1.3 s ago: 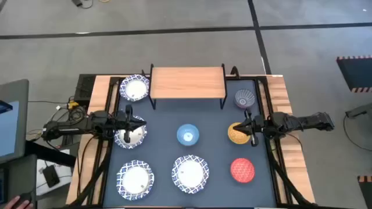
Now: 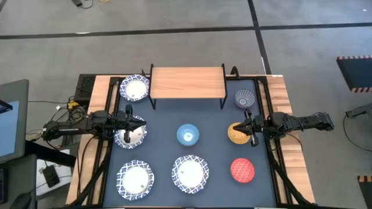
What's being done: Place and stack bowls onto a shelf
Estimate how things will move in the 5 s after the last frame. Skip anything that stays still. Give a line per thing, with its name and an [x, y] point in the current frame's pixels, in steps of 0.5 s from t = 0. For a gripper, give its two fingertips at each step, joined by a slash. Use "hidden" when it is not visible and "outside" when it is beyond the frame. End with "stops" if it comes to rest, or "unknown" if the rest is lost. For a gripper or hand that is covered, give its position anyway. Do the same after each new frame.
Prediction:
striped bowl: [245, 99] [245, 99] [245, 99] [245, 99] [245, 99] [245, 99] [245, 99] [245, 99] [244, 96] [243, 94] [240, 92]
robot's left gripper: [146, 123]/[146, 123] [146, 123]/[146, 123] [146, 123]/[146, 123] [143, 108]/[143, 108] [138, 99]/[138, 99] [140, 100]/[141, 101] [142, 102]/[144, 104] [142, 102]/[144, 104] [139, 100]/[142, 103] [140, 99]/[143, 103] [144, 103]/[147, 105]
robot's right gripper: [233, 129]/[233, 128] [233, 129]/[233, 128] [233, 129]/[233, 128] [241, 106]/[241, 105] [258, 83]/[258, 83] [252, 95]/[253, 96] [249, 99]/[253, 100] [252, 99]/[257, 100] [251, 100]/[252, 100] [254, 94]/[255, 94] [249, 92]/[250, 92]

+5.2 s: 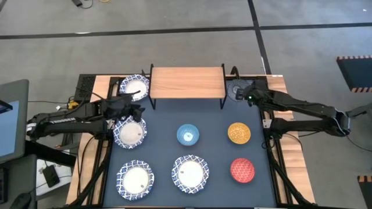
striped bowl: [238, 90] [228, 81] [218, 72] [210, 66] [208, 72] [209, 74] stops
robot's left gripper: [142, 106]/[145, 109] [142, 109]/[146, 112] [140, 111]/[144, 114] [140, 112]/[143, 116] [146, 108]/[149, 112] [157, 110]/[160, 114] [164, 106]/[167, 110] [168, 103]/[171, 107] [175, 120]/[178, 124] [181, 125]/[183, 130] [182, 128]/[182, 128]
robot's right gripper: [246, 88]/[247, 88] [239, 77]/[240, 77] [226, 65]/[227, 65] [215, 61]/[216, 61] [213, 71]/[214, 71] [215, 72]/[218, 71] [214, 74]/[220, 72] [230, 94]/[237, 90] [231, 110]/[238, 107] [229, 112]/[236, 109] [229, 114]/[236, 111]

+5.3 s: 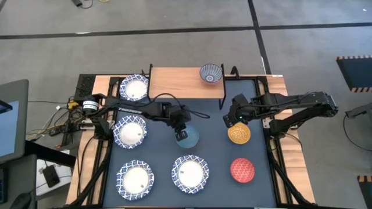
light blue bowl: [188, 136] [198, 122] [196, 105] [201, 100] [206, 96] [208, 93] [212, 76] [213, 69] stops
robot's left gripper: [187, 126]/[187, 126] [196, 108]/[196, 108] [193, 90]/[193, 90] [199, 87]/[199, 87] [201, 84]/[202, 84] [206, 84]/[207, 85] [190, 77]/[190, 78] [187, 84]/[187, 84] stops
robot's right gripper: [227, 118]/[234, 115] [217, 115]/[223, 110] [209, 102]/[215, 95] [209, 94]/[214, 87] [212, 85]/[216, 81] [212, 83]/[213, 83] [219, 63]/[220, 63] [217, 68]/[218, 68] [217, 71]/[220, 70] [219, 61]/[225, 59] [211, 71]/[215, 67]

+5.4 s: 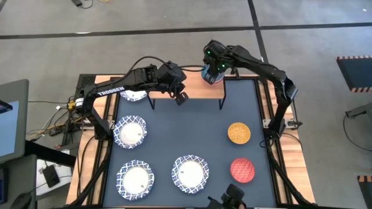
robot's left gripper: [184, 85]/[185, 86] [184, 85]/[184, 86] [183, 84]/[184, 85] [182, 83]/[183, 83] [182, 82]/[183, 83] [186, 89]/[187, 90] [191, 87]/[191, 88] [190, 87]/[191, 87] [182, 75]/[182, 76] [187, 79]/[188, 81] [191, 83]/[193, 87]
robot's right gripper: [209, 74]/[213, 69] [211, 66]/[215, 61] [218, 65]/[222, 62] [218, 66]/[222, 64] [219, 59]/[223, 57] [218, 64]/[218, 64] [220, 68]/[220, 68] [221, 60]/[222, 60] [224, 73]/[224, 73] [241, 110]/[243, 109] [244, 127]/[250, 123]

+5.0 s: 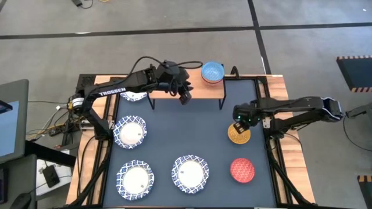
yellow bowl: [239, 133] [239, 133] [238, 132] [231, 130] [224, 118] [220, 76] [213, 65] [213, 67] stops
robot's left gripper: [191, 83]/[193, 87] [188, 86]/[190, 90] [187, 88]/[189, 92] [186, 93]/[188, 97] [186, 94]/[188, 98] [186, 93]/[188, 97] [179, 94]/[182, 98] stops
robot's right gripper: [244, 127]/[250, 123] [242, 130]/[247, 127] [243, 127]/[244, 126] [238, 128]/[239, 127] [229, 116]/[230, 115] [226, 69]/[227, 69] [220, 63]/[221, 63] [222, 66]/[223, 65] [221, 66]/[223, 66] [220, 65]/[224, 64] [218, 58]/[221, 57]

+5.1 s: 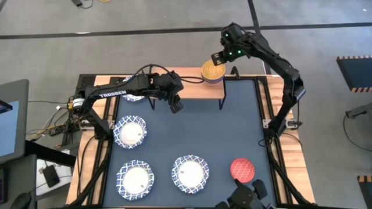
robot's left gripper: [178, 93]/[180, 97] [177, 92]/[179, 96] [176, 90]/[178, 94] [176, 91]/[178, 95] [176, 91]/[178, 95] [179, 91]/[181, 95] [195, 100]/[198, 103] [199, 116]/[202, 120] [203, 129]/[205, 133] [197, 138]/[199, 142] [196, 136]/[198, 140]
robot's right gripper: [219, 60]/[222, 59] [219, 58]/[222, 57] [218, 68]/[221, 66] [223, 71]/[226, 70] [221, 64]/[223, 63] [227, 79]/[229, 77] [237, 113]/[239, 110] [238, 129]/[240, 123] [246, 144]/[250, 140] [246, 163]/[249, 157] [243, 163]/[243, 162]

